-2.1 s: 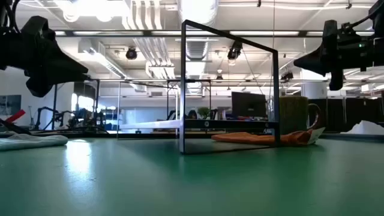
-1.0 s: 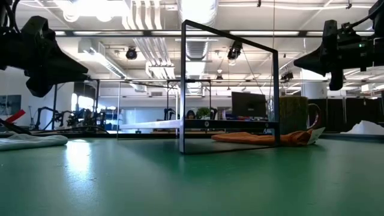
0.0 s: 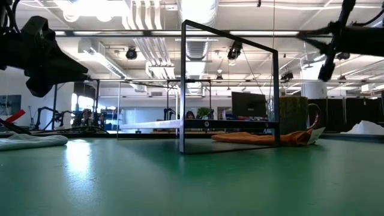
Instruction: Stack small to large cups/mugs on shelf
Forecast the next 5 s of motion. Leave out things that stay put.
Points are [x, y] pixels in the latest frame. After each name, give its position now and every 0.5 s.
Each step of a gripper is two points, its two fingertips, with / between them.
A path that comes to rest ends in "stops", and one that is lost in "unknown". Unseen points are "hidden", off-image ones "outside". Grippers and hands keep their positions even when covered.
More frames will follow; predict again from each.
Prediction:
white ribbed mug: hidden hidden hidden hidden hidden hidden hidden [369, 41] hidden [215, 50] [211, 73]
robot's right gripper: [296, 34]/[296, 34] outside outside outside outside outside outside outside [206, 19]/[206, 19] [197, 64]/[197, 64] [194, 87]/[194, 87]

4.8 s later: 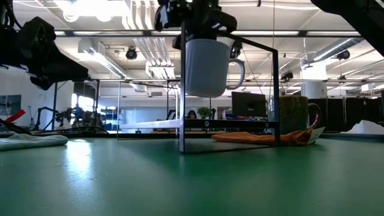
white ribbed mug: [210, 68] [213, 81] [211, 92] [210, 92] stops
robot's left gripper: [85, 75]/[85, 73] [85, 75]/[85, 73] [85, 75]/[85, 73] [85, 75]/[85, 73] [85, 75]/[85, 73] [91, 48]/[91, 42] [90, 17]/[89, 9] [105, 27]/[105, 27] [111, 39]/[111, 39] [111, 41]/[111, 41] [111, 42]/[111, 42]
robot's right gripper: [195, 75]/[195, 75] [196, 91]/[196, 91] [197, 91]/[193, 92] [189, 64]/[186, 65] outside/[199, 7] [236, 6]/[238, 7] [255, 57]/[255, 57] [247, 68]/[248, 68] [247, 66]/[248, 66] [241, 73]/[241, 74] [233, 80]/[233, 80]

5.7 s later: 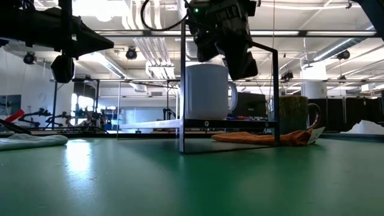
green glazed mug: [291, 116] [291, 116] [291, 116] [291, 116] [291, 116] [291, 116] [290, 116] [288, 116] [284, 112] [267, 94] [229, 77]
robot's left gripper: [111, 43]/[111, 43] [112, 36]/[112, 36] [109, 11]/[109, 11] [114, 12]/outside [117, 7]/outside [119, 12]/[119, 5] [119, 20]/[119, 11] [119, 22]/[120, 14] [118, 26]/[119, 18] [118, 28]/[119, 20] [118, 30]/[119, 22]
robot's right gripper: [235, 78]/[235, 78] [199, 13]/[199, 13] outside outside [229, 34]/[233, 38] [271, 74]/[276, 76] [292, 95]/[300, 96] [292, 116]/[299, 116] [284, 113]/[284, 113] [269, 92]/[269, 93] [228, 78]/[229, 79]

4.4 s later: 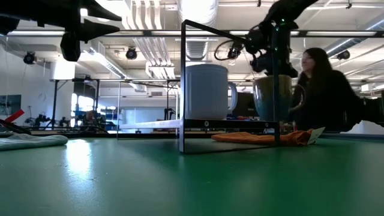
green glazed mug: [275, 98] [235, 76] [204, 83] [179, 87] [180, 94] [178, 95] stops
robot's left gripper: [118, 27]/[119, 19] [117, 30]/[119, 22] [118, 34]/[119, 27] [118, 44]/[120, 36] [119, 43]/[120, 36] [119, 43]/[120, 36] [119, 43]/[120, 36] [117, 19]/[118, 13] [118, 16]/[118, 12] [92, 26]/[91, 21] [81, 42]/[79, 37]
robot's right gripper: [275, 98]/[275, 98] [235, 77]/[236, 77] [211, 84]/[211, 85] [183, 87]/[184, 87] [184, 93]/[185, 93] [182, 94]/[183, 94] [178, 85]/[181, 87] [184, 45]/[188, 50] [207, 6]/[211, 12] [234, 6]/[236, 12] [235, 6]/[237, 11]

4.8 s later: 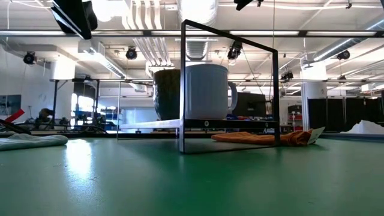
dark tall cup: hidden hidden hidden hidden hidden hidden hidden hidden hidden [91, 45] [123, 55]
robot's left gripper: [89, 38]/[87, 33] [49, 44]/[43, 35] outside outside outside outside outside outside outside [83, 33]/[83, 33] [109, 48]/[109, 48]
robot's right gripper: [235, 5]/[237, 11] [235, 6]/[237, 12] [235, 6]/[237, 12] [236, 6]/[237, 12] [236, 6]/[237, 12] [236, 6]/[237, 12] [236, 6]/[237, 12] [236, 6]/[237, 12] [236, 6]/[237, 12] [236, 10]/[238, 15] [238, 19]/[240, 23]

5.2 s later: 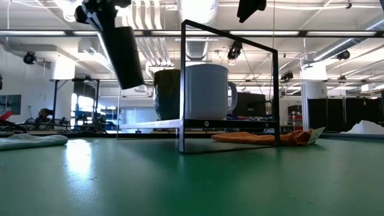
dark tall cup: [123, 58] [144, 71] [153, 86] [156, 97] [157, 100] stops
robot's left gripper: [114, 45]/[114, 45] [135, 58]/[135, 58] [149, 73]/[149, 73] [149, 85]/[149, 85] [150, 87]/[150, 87] [152, 89]/[152, 89] [151, 86]/[153, 85] [148, 48]/[150, 46] outside outside outside
robot's right gripper: [238, 18]/[240, 23] [235, 20]/[238, 25] [234, 36]/[238, 40] [230, 38]/[234, 43] [228, 38]/[231, 42] [228, 38]/[231, 42] [226, 37]/[229, 42] [212, 11]/[215, 16] outside outside outside

